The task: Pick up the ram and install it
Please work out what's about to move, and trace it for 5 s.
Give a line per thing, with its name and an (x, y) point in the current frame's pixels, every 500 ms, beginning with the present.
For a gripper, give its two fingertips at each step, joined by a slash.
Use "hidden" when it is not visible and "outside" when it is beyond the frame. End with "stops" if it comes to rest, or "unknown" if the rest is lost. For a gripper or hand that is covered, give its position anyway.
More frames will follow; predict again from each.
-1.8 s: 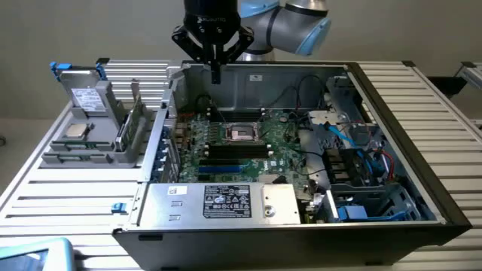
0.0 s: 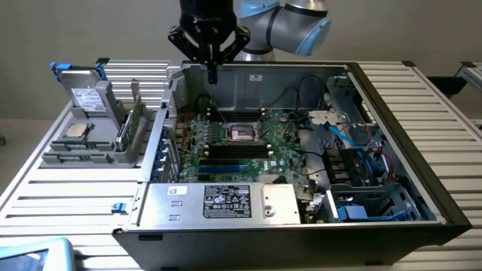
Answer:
gripper: (215, 79)/(214, 79) (205, 79)/(204, 79) (192, 80)/(192, 80) (179, 80)/(179, 80) (167, 80)/(166, 80) (154, 80)/(154, 80) (141, 80)/(141, 80) (128, 80)/(128, 80) (117, 80)/(117, 80) (107, 80)/(107, 80) (94, 80)/(94, 80)

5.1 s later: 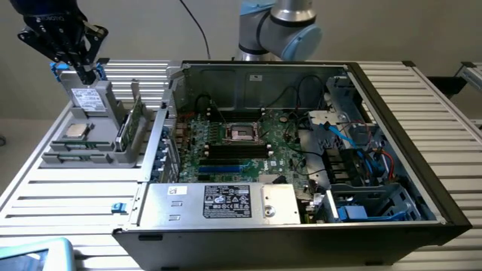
gripper: (92, 80)/(91, 80) (79, 80)/(78, 80) (68, 81)/(68, 81) (57, 82)/(56, 82) (48, 83)/(47, 83) (41, 84)/(40, 84) stops

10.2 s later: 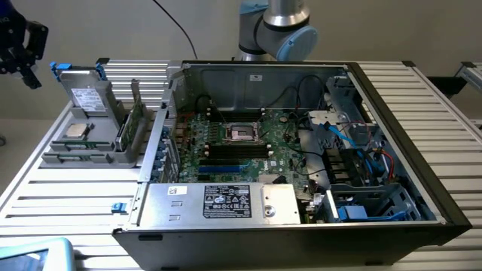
gripper: (34, 84)/(34, 85) (34, 85)/(34, 85) (34, 85)/(33, 85) (33, 85)/(33, 85) (33, 85)/(32, 86) (34, 86)/(33, 86) (34, 86)/(34, 87) (34, 86)/(34, 87) (34, 86)/(34, 87) (38, 83)/(30, 90) (42, 82)/(27, 94)

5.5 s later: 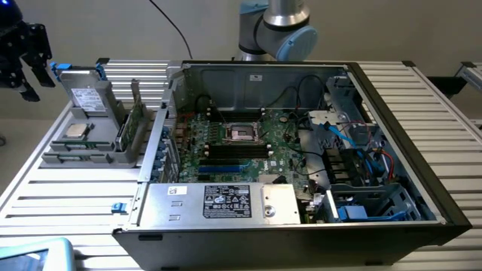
gripper: (48, 86)/(33, 99) (50, 90)/(37, 103) (53, 94)/(39, 107) (55, 97)/(42, 110) (57, 101)/(45, 114) (59, 105)/(48, 118) (61, 108)/(50, 122) (65, 112)/(54, 125) (66, 115)/(56, 129) (68, 118)/(58, 131) (71, 121)/(61, 135)

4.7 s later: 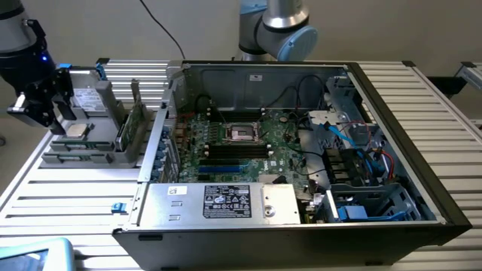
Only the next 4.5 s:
gripper: (70, 119)/(60, 133) (72, 123)/(62, 136) (74, 127)/(64, 140) (77, 130)/(67, 144) (78, 134)/(69, 148) (79, 139)/(70, 152) (82, 141)/(73, 155) (84, 144)/(75, 158) (85, 145)/(76, 159) (86, 148)/(77, 161)

